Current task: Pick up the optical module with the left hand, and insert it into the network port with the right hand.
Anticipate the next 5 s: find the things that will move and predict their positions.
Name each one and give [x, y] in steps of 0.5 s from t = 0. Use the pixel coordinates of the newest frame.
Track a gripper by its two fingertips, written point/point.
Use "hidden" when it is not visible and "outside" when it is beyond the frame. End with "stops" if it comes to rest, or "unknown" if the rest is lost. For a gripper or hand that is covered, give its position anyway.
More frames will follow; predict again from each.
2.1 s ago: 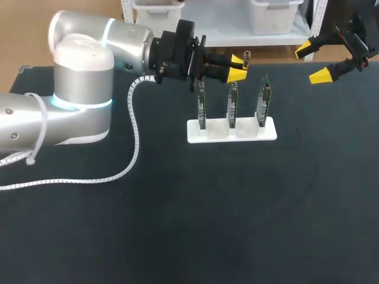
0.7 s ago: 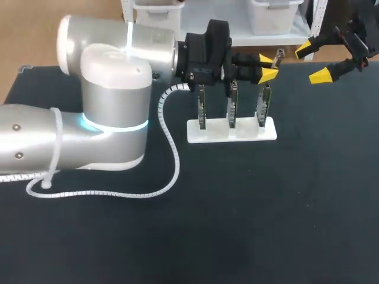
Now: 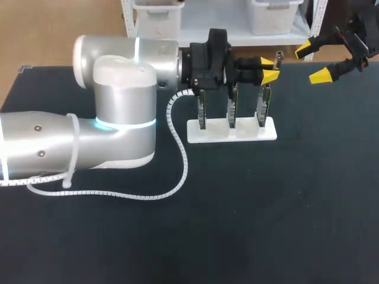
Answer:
robot's right gripper: [309, 78]/[297, 56] [309, 78]/[297, 56] [309, 78]/[297, 56] [309, 78]/[297, 56] [309, 78]/[297, 56] [309, 78]/[297, 56] [309, 78]/[297, 56] [307, 73]/[295, 50] [294, 64]/[281, 39] [280, 68]/[272, 43] [278, 70]/[269, 46]

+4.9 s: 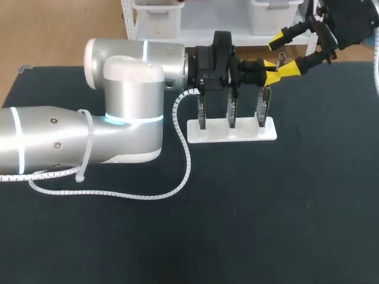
small metal optical module: [280, 63] [280, 63] [280, 63] [278, 62] [277, 61] [277, 61] [277, 61] [278, 63] [279, 66] [276, 74] [272, 77]
robot's left gripper: [278, 71]/[279, 74] [278, 71]/[279, 74] [278, 71]/[279, 74] [277, 70]/[278, 74] [277, 67]/[280, 78] [274, 59]/[281, 86] [264, 57]/[271, 81] [254, 58]/[262, 84] [250, 60]/[259, 85] stops
robot's right gripper: [279, 71]/[270, 47] [281, 69]/[271, 47] [282, 67]/[271, 46] [278, 60]/[275, 53] [278, 58]/[276, 54] [277, 58]/[275, 54] [277, 58]/[275, 54] [277, 58]/[275, 54] [278, 58]/[276, 54] [274, 74]/[272, 71] [271, 73]/[269, 70]

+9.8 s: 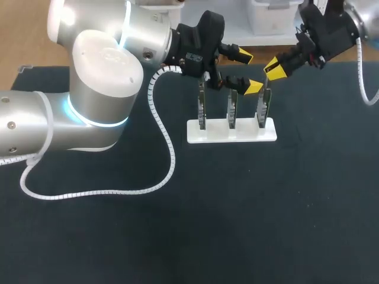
robot's right gripper: [268, 76]/[266, 73] [267, 75]/[266, 72] [267, 76]/[265, 73] [267, 71]/[266, 68] [269, 67]/[267, 64] [269, 70]/[267, 66] [268, 72]/[266, 69] [268, 74]/[266, 70] [267, 75]/[266, 71] [268, 77]/[266, 74] [268, 78]/[266, 74]

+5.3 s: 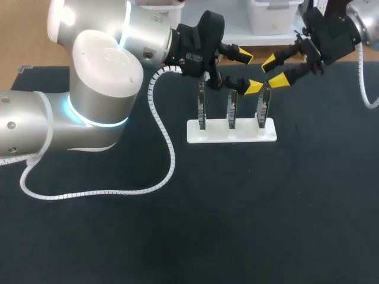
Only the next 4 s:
robot's right gripper: [270, 82]/[264, 70] [271, 75]/[264, 59] [268, 67]/[267, 66] [267, 75]/[267, 74] [266, 81]/[266, 80] [265, 75]/[265, 75] [265, 79]/[265, 79] [265, 81]/[265, 81] [265, 73]/[264, 71]

